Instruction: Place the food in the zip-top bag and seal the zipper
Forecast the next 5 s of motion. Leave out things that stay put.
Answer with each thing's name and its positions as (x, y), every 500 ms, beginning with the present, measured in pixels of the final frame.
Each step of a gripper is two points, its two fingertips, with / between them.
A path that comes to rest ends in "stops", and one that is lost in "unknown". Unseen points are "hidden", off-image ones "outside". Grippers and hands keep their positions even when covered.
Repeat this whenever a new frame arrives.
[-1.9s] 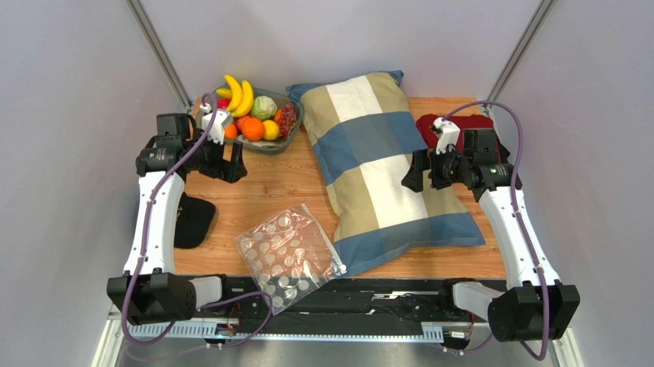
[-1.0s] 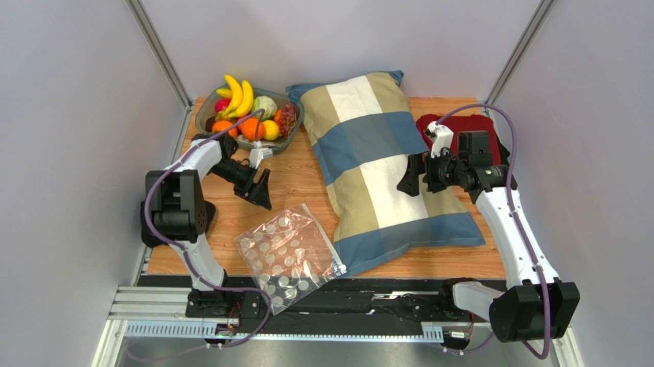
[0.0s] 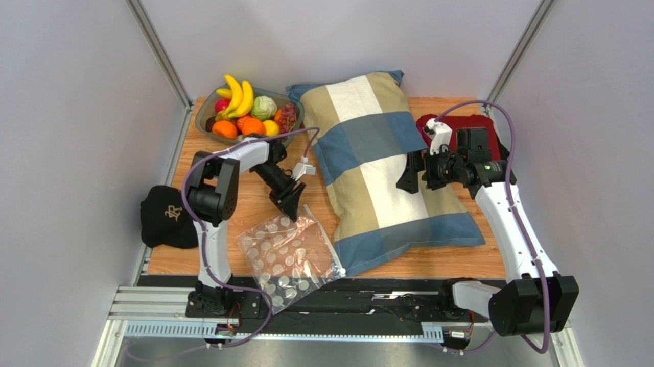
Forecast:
clear polka-dot zip-top bag: (291, 258) (307, 221) (314, 219) (317, 216) (319, 208) (315, 183) (319, 176) (314, 167) (320, 170) stops
robot's left gripper: (291, 218)/(296, 221) (298, 194)/(298, 194) (303, 194)/(303, 194) (306, 188)/(306, 188) (310, 180)/(310, 180) (305, 158)/(313, 172) (302, 171)/(313, 185) (275, 153)/(299, 169) (299, 162)/(309, 174) (311, 170)/(321, 183) (314, 171)/(322, 183)
robot's right gripper: (397, 185)/(421, 178) (389, 184)/(406, 172) (363, 227)/(368, 199) (348, 241)/(349, 216) (326, 220)/(331, 201) (324, 186)/(324, 186) (321, 162)/(321, 162) stops

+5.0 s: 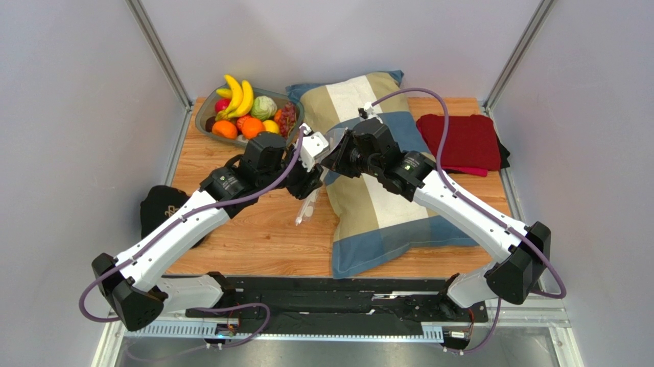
robot's left gripper: (314, 171)/(322, 183) (314, 173)/(323, 183) (316, 174)/(325, 186) (316, 174)/(325, 186) (314, 172)/(323, 184) (316, 174)/(324, 185) (318, 178)/(326, 188) (318, 178)/(325, 187) (318, 178)/(323, 184) (318, 184)/(318, 184) (316, 186)/(316, 186)

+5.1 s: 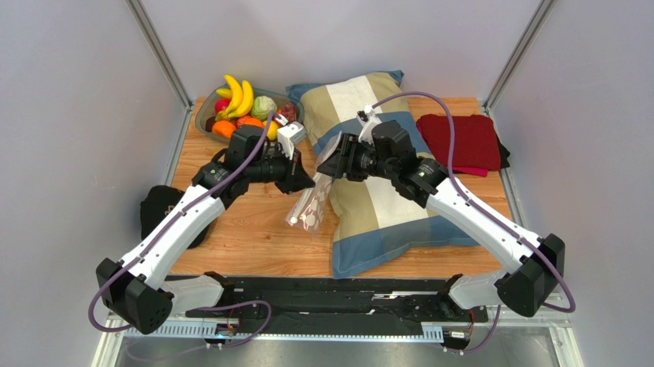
robot's right gripper: (318, 169)/(330, 170) (321, 175)/(325, 174) (322, 171)/(326, 171) (323, 172)/(327, 172) (324, 172)/(327, 172) (327, 170)/(330, 170) (325, 171)/(325, 171) (337, 176)/(337, 176) (336, 186)/(352, 180) (331, 158)/(352, 151) (330, 160)/(347, 155)

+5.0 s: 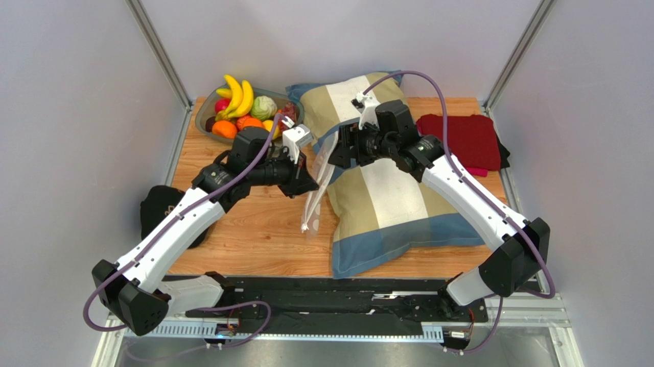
orange fruit: (252, 128) (252, 128) (252, 128) (252, 128) (252, 128) (252, 128) hidden (252, 128) (252, 128) (257, 123) (317, 159)
robot's left gripper: (319, 186)/(319, 186) (318, 178)/(318, 178) (290, 164)/(290, 164) (280, 179)/(280, 179) (296, 188)/(296, 188) (297, 185)/(297, 185) (271, 160)/(288, 164) (237, 122)/(260, 124) (244, 128)/(262, 130) (247, 121)/(264, 123) (307, 154)/(320, 165)
robot's right gripper: (329, 160)/(347, 155) (320, 179)/(331, 176) (339, 182)/(339, 182) (354, 185)/(359, 184) (344, 175)/(361, 170) (333, 171)/(334, 171) (337, 175)/(337, 175) (331, 175)/(331, 175) (331, 174)/(331, 174) (337, 170)/(337, 170) (332, 174)/(332, 174)

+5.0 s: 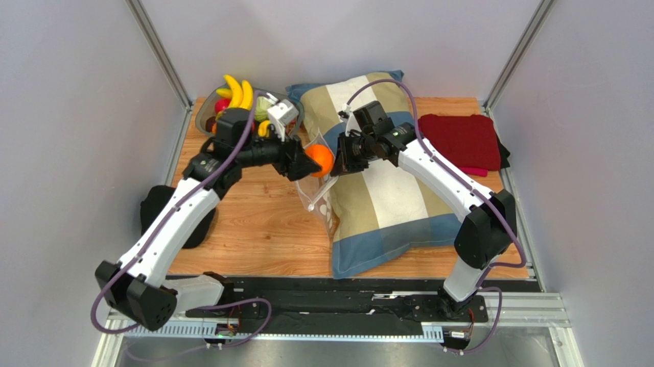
orange fruit: (319, 160) (315, 181) (326, 207) stops
yellow banana bunch: (238, 97) (238, 97) (238, 97) (238, 97) (238, 96) (236, 88) (232, 68) (273, 111) (310, 187) (311, 196) (310, 186)
robot's left gripper: (307, 154)/(320, 165) (307, 166)/(325, 178) (260, 108)/(279, 116) (216, 101)/(235, 105) (218, 108)/(231, 113) (228, 111)/(229, 111) (226, 86)/(226, 86) (270, 136)/(270, 136) (288, 206)/(288, 206) (295, 206)/(295, 206) (298, 192)/(298, 192)

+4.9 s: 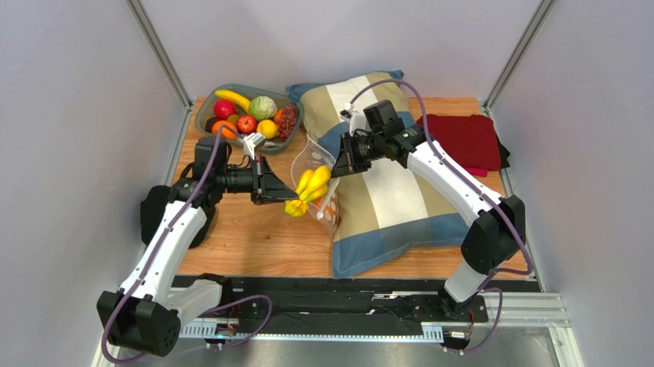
orange fruit: (325, 211) (319, 211) (327, 227) stops
yellow banana bunch: (310, 191) (311, 171) (318, 186) stops
orange fruit: (225, 131) hidden hidden hidden (225, 131) (225, 131) (225, 130) (263, 106) (310, 144) (313, 185) (319, 193)
robot's left gripper: (297, 196)/(297, 196) (303, 174)/(304, 174) (290, 166)/(302, 155) (269, 163)/(291, 163) (214, 98)/(240, 100) (212, 120)/(235, 126) (219, 126)/(236, 131) (221, 83)/(241, 90) (314, 134)/(326, 152) (307, 132)/(324, 150) (254, 77)/(278, 82)

